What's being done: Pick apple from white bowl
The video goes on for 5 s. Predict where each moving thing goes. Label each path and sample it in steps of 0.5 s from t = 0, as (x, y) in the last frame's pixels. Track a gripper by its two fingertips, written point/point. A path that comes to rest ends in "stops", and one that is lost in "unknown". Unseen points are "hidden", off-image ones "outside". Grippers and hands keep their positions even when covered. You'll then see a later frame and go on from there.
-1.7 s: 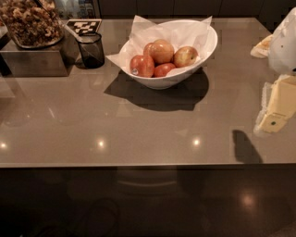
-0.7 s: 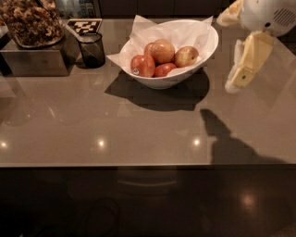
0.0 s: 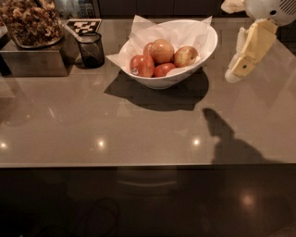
robot gripper with yellow fingers: (230, 79)/(223, 7) (216, 68)/(213, 4) (202, 56)/(203, 0) (196, 58)/(209, 1) (190, 54)/(205, 3) (188, 53)/(201, 9) (188, 53)/(198, 19) (188, 54)/(196, 27) (187, 55)/(194, 31) (181, 57)/(186, 35) (179, 59)/(185, 37)

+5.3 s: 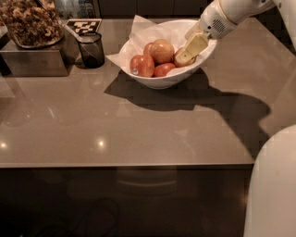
robot gripper with yellow fingers: (179, 61)/(186, 37) (183, 57)/(189, 33) (183, 51)/(190, 23) (180, 51)/(187, 23) (178, 56)/(183, 29) (177, 60)/(182, 36) (178, 63)/(183, 41) (177, 66)/(182, 45) (177, 68)/(182, 47) stops

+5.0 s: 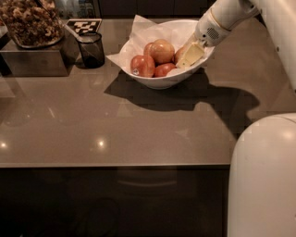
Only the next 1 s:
yellow-red apple: (186, 56) (192, 47) (198, 34)
robot gripper with yellow fingers: (179, 68)/(184, 48) (185, 57)/(189, 38) (191, 44)/(194, 23)

